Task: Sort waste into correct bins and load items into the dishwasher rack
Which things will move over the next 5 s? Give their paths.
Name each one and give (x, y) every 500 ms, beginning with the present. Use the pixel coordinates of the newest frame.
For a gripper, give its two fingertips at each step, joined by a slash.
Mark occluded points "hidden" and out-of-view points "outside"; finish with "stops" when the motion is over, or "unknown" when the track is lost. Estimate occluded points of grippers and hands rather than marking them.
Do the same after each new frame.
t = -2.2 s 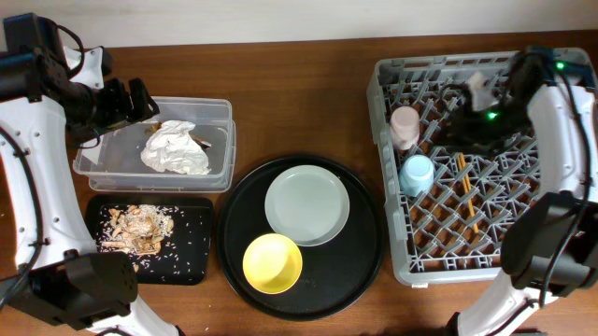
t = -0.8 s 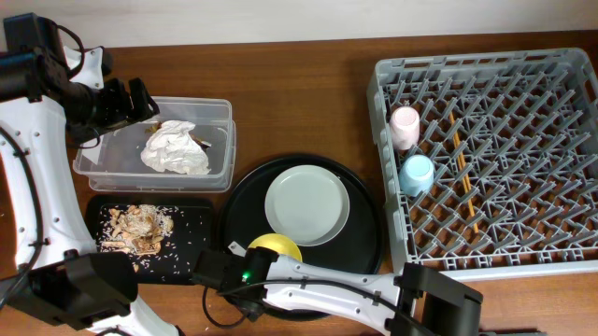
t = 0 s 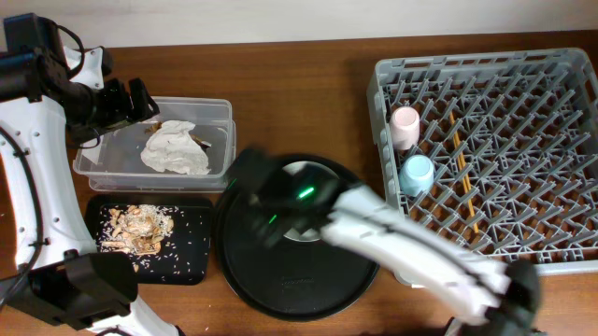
yellow bowl: hidden (296, 241) (278, 243) (259, 244) (401, 97) (455, 77) (448, 81) (465, 93) (462, 105) stops
robot's right gripper: (266, 221)/(266, 220) (277, 253)/(277, 253) (271, 289)/(280, 275) (254, 284)/(254, 284) (424, 66)/(424, 66) (469, 79)/(469, 80) (463, 76)/(463, 76) (495, 94)/(493, 100) (517, 103)/(532, 115) (309, 207)/(330, 195) (326, 188)/(359, 176)

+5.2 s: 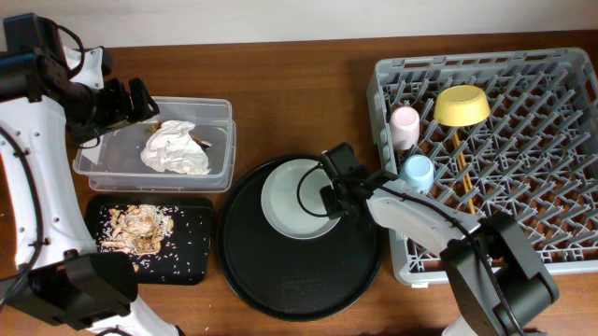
pale grey plate: (303, 199) (288, 204) (323, 184) (447, 134) (467, 161) stops
robot's left gripper: (113, 128)/(159, 110) (113, 128)/(159, 110) (113, 128)/(159, 110) (113, 128)/(159, 110) (113, 128)/(159, 110) (113, 127)/(159, 110) (113, 127)/(159, 110) (114, 128)/(159, 110) (113, 128)/(159, 110) (113, 128)/(159, 110) (100, 123)/(151, 107)
robot's right gripper: (331, 199)/(347, 193) (318, 197)/(334, 191) (325, 171)/(325, 171) (542, 129)/(543, 129) (490, 128)/(506, 121) (366, 118)/(411, 98) (349, 140)/(392, 118) (497, 181)/(583, 172) (432, 194)/(484, 190) (422, 204)/(470, 201) (422, 204)/(470, 201)

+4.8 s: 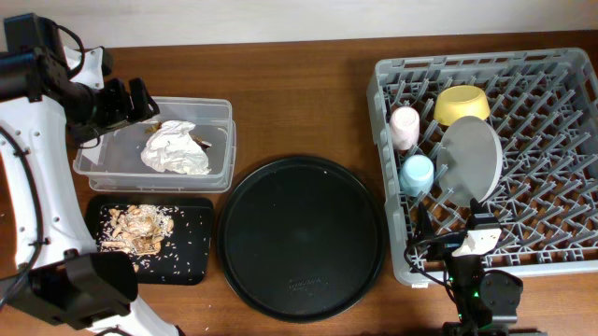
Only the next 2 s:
robot's left gripper: (113, 128)/(159, 110) (115, 118)/(177, 118) (159, 185)/(214, 198) (154, 214)/(205, 213) (146, 218)/(196, 210)

